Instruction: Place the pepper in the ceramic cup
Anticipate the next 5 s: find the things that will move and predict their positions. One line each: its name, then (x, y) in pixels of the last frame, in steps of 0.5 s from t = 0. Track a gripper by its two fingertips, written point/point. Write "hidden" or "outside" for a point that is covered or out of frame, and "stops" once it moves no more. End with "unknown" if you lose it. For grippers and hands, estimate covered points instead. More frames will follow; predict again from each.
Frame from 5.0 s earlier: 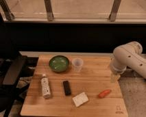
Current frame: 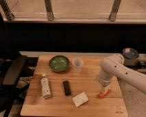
robot's right gripper: (103, 94)/(93, 83) (109, 96)/(98, 85) (103, 95)/(92, 85) (99, 94)/(88, 84) (102, 96)/(92, 85) (112, 101)/(102, 89) (111, 101)/(101, 90) (107, 99)/(98, 89) (102, 99)/(93, 88) (105, 99)/(96, 88) (107, 101)/(99, 90)

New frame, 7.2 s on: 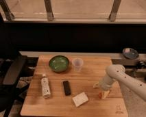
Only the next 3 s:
robot's right gripper: (102, 99)/(94, 88) (102, 99)/(94, 88) (102, 99)/(94, 89) (98, 94)/(97, 92) (100, 94)/(99, 93) (104, 96)/(97, 87) (107, 95)/(96, 88)

